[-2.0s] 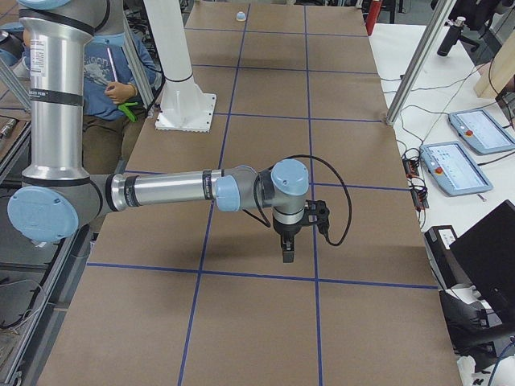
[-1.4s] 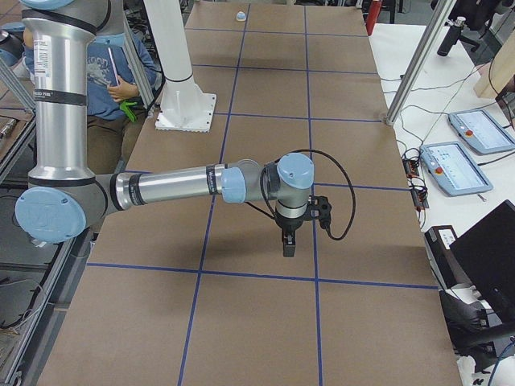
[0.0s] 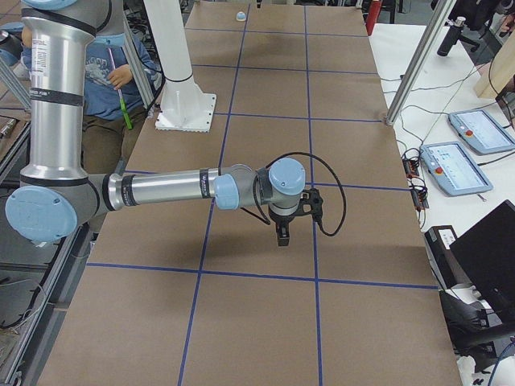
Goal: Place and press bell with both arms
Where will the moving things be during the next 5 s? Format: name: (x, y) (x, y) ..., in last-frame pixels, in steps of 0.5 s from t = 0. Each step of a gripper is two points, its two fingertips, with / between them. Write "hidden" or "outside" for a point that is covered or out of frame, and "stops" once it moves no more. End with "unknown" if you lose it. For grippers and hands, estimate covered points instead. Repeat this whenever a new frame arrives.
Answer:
small blue and white bell: (241, 16) (241, 16) (241, 16) (241, 16) (241, 16) (241, 16) (241, 16) (241, 16) (245, 16) (252, 15) (276, 19)
robot's left gripper: (254, 9)/(252, 14) (244, 13)/(244, 18) (239, 15)/(239, 21) (236, 16)/(236, 22) (235, 17)/(235, 23) (234, 19)/(234, 24) (235, 20)/(234, 26) (235, 22)/(235, 27) (237, 23)/(236, 27) (248, 21)/(247, 25) (271, 23)/(270, 27)
robot's right gripper: (278, 214)/(281, 240) (278, 211)/(283, 237) (279, 209)/(284, 234) (279, 206)/(284, 232) stops

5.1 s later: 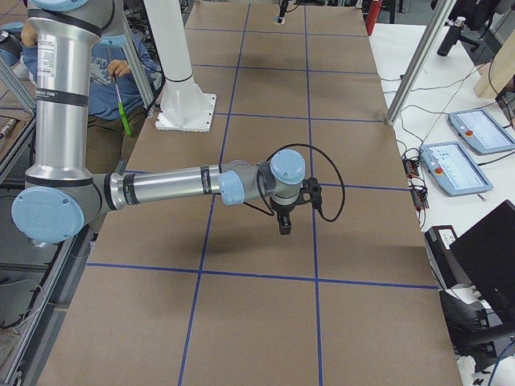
small blue and white bell: (279, 19) (287, 52) (292, 80) (288, 97) (285, 110) (284, 113) stops
robot's left gripper: (274, 25)/(273, 29) (286, 56)/(284, 61) (288, 91)/(287, 97) (284, 106)/(283, 113) (282, 111)/(281, 118) (281, 113)/(280, 120) (281, 113)/(279, 121) (280, 114)/(279, 122) (285, 109)/(284, 119) (287, 92)/(286, 101) (281, 61)/(280, 68)
robot's right gripper: (278, 204)/(283, 229) (279, 204)/(283, 229) (280, 202)/(284, 227) (279, 200)/(284, 225) (279, 199)/(283, 224) (280, 199)/(284, 223) (280, 199)/(284, 223) (280, 199)/(284, 223) (286, 190)/(290, 214) (301, 148)/(301, 168) (286, 120)/(285, 132)

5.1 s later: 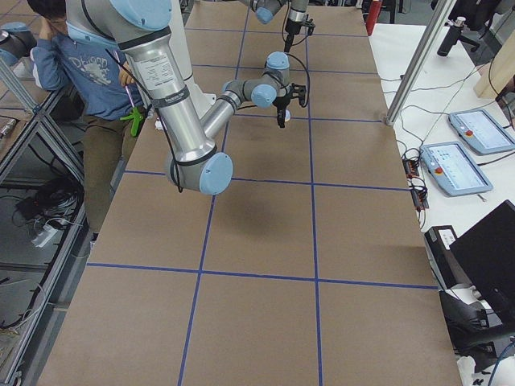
robot's left gripper: (281, 58)/(279, 64) (279, 50)/(277, 55) (278, 50)/(276, 55) (278, 50)/(276, 55) (278, 50)/(276, 55) (278, 50)/(276, 55) (278, 48)/(276, 53) (279, 33)/(277, 38) (283, 7)/(278, 12) outside outside
robot's right gripper: (284, 118)/(283, 129) (281, 111)/(281, 111) (281, 110)/(281, 110) (282, 110)/(282, 110) (284, 111)/(284, 111) (285, 109)/(285, 109) (287, 112)/(287, 112) (293, 139)/(292, 144) (286, 180)/(288, 202) (270, 217)/(274, 243) (265, 226)/(269, 254)

